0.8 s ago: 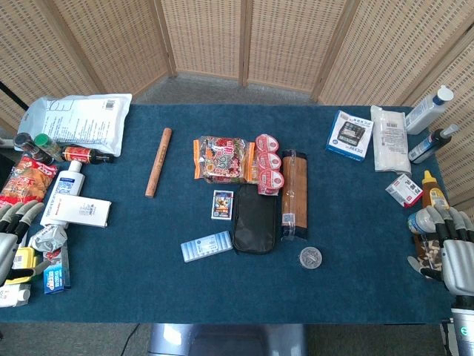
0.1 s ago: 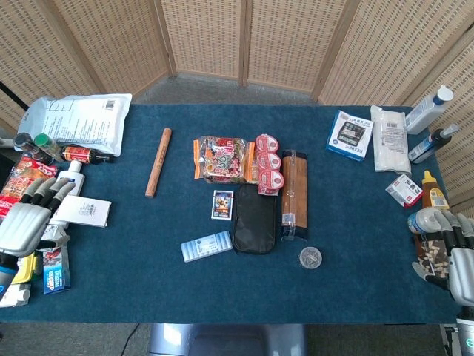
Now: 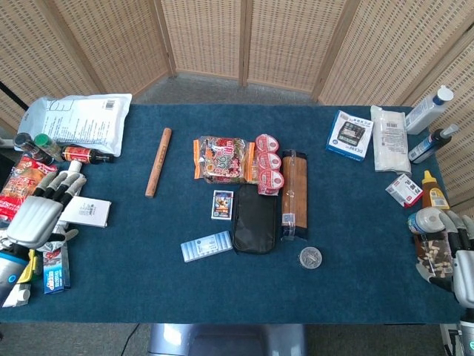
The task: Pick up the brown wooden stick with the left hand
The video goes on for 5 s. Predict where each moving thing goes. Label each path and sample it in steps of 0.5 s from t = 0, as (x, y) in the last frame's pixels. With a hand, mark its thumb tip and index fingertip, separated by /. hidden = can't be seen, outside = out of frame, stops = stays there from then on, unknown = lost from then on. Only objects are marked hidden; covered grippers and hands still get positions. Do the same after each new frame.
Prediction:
brown wooden stick: (159, 162) (159, 162) (159, 162) (161, 160) (166, 158) (171, 158) (159, 166) (136, 188) (139, 186) (140, 173) (140, 163)
left robot hand: (77, 231)/(84, 179) (113, 209)/(129, 165) (140, 197)/(159, 158) (152, 195)/(172, 156) (166, 192)/(185, 152) (177, 189)/(189, 149) (172, 189)/(181, 157) (165, 191)/(165, 176) (170, 187)/(164, 176) (167, 170)/(157, 157) (164, 156)/(151, 142)
right robot hand: (418, 266)/(441, 214) (438, 274)/(470, 225) (461, 285)/(473, 237) outside outside outside outside outside outside outside (459, 285)/(473, 237)

